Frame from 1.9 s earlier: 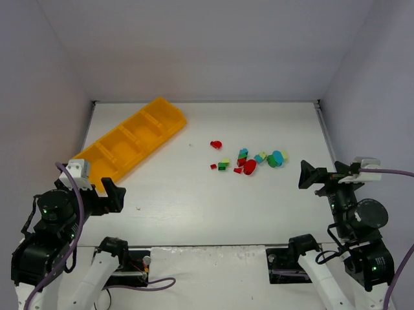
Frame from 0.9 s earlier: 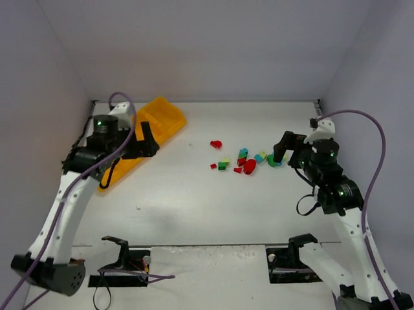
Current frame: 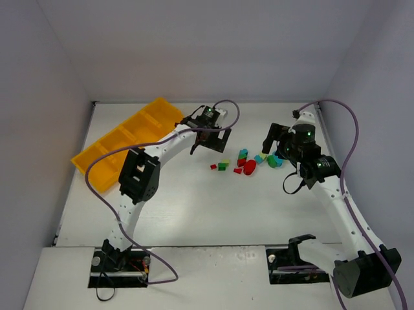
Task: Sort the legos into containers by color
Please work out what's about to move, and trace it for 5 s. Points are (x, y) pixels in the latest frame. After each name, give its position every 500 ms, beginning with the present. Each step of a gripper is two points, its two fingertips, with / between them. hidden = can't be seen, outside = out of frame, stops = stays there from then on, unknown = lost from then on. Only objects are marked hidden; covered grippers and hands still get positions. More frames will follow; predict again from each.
robot's left gripper: (202, 143)/(222, 150) (206, 144)/(224, 151) (211, 144)/(219, 147) (188, 115)/(197, 117) (160, 105)/(170, 107) (158, 107)/(173, 111) (190, 134)/(201, 141) (201, 163)/(210, 172) (209, 164)/(214, 170) (211, 164)/(212, 166) (173, 116)/(176, 118)

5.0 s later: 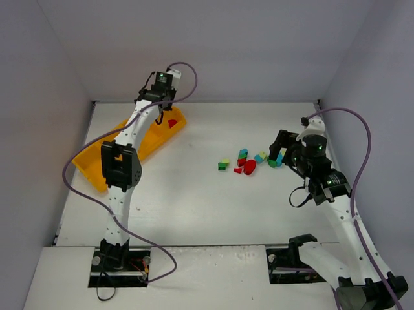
robot's left gripper: (165, 106)/(168, 107) (161, 110)/(170, 114) (191, 117)/(201, 122) (235, 159)/(241, 167) (232, 170)/(238, 177) (236, 166)/(241, 173) (237, 171)/(240, 173) (228, 145)/(231, 148) (174, 102)/(177, 103) (162, 104)/(168, 105) (163, 105)/(173, 107)
robot's right gripper: (271, 146)/(294, 150) (273, 146)/(296, 150) (278, 148)/(301, 152) (280, 148)/(303, 152) (280, 149)/(304, 153) (279, 150)/(303, 153) (279, 151)/(303, 154) (279, 151)/(303, 154) (278, 151)/(301, 154) stops

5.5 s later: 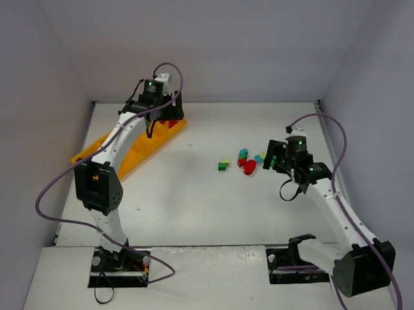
large red oval lego: (250, 167) (250, 167) (250, 167) (250, 167) (250, 167) hidden hidden hidden hidden hidden (160, 116)
robot's left gripper: (166, 116)/(184, 116) (185, 145)/(203, 148) (230, 153)/(247, 159) (241, 167)/(257, 175) (241, 167)/(255, 174) (240, 167)/(248, 171) (197, 114)/(207, 116) (165, 114)/(173, 115) (156, 112)/(171, 113) (167, 107)/(183, 109) (228, 140)/(242, 141)
robot's right gripper: (265, 161)/(284, 164) (253, 163)/(271, 167) (277, 152)/(295, 161) (284, 151)/(304, 160) (285, 152)/(305, 161) (286, 152)/(306, 161) (286, 152)/(306, 161) (285, 153)/(305, 162) (283, 154)/(303, 162) (281, 155)/(300, 162) (280, 154)/(298, 162)

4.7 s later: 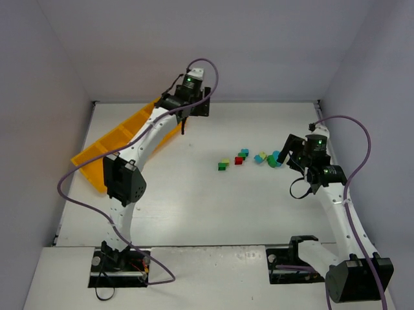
green and blue lego stack: (243, 154) (243, 154) hidden hidden hidden (239, 132) (238, 141) (240, 147) (241, 150) (242, 152) (242, 154)
robot's left gripper: (190, 110)/(206, 111) (231, 150)/(245, 151) (231, 165)/(243, 165) (233, 162)/(243, 162) (230, 162)/(237, 163) (224, 129)/(230, 133) (224, 139)/(227, 146) (231, 141)/(233, 149) stops
robot's right gripper: (280, 155)/(299, 162) (279, 155)/(298, 163) (280, 156)/(298, 164) (279, 157)/(298, 164) (278, 157)/(297, 164) (263, 143)/(283, 146) (253, 139)/(269, 138) (244, 144)/(257, 142) (238, 147)/(250, 145) (236, 149)/(245, 147) (236, 149)/(243, 148)

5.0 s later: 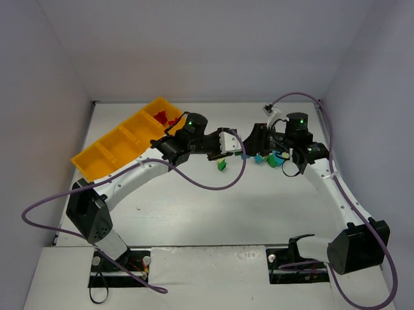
green and blue lego stack: (242, 154) (242, 154) (247, 151) (251, 149) (253, 151) (255, 152) (255, 152) (254, 151) (251, 146) (248, 141) (246, 138)
robot's left gripper: (232, 144)/(233, 152) (232, 144)/(233, 152) (232, 145)/(232, 153) (208, 127)/(211, 134) (174, 102)/(180, 105) (160, 105)/(166, 108) (156, 106)/(167, 110) (164, 95)/(177, 98) (203, 119)/(214, 125) (228, 126)/(233, 132) (237, 132)/(240, 137)
robot's right gripper: (236, 149)/(242, 148) (237, 149)/(241, 148) (241, 147)/(245, 146) (247, 145)/(252, 145) (249, 147)/(254, 146) (251, 148)/(257, 148) (251, 148)/(257, 148) (251, 148)/(257, 147) (248, 138)/(253, 137) (243, 133)/(247, 133) (242, 133)/(245, 133)

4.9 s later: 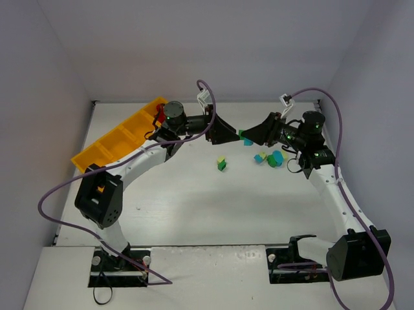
robot's left gripper: (236, 130)/(240, 136) (240, 131)/(242, 135) (243, 132)/(244, 134) (244, 133)/(244, 135) (245, 136)/(245, 138) (245, 137)/(245, 138) (245, 138)/(245, 139) (245, 138)/(245, 139) (237, 137)/(238, 138) stops

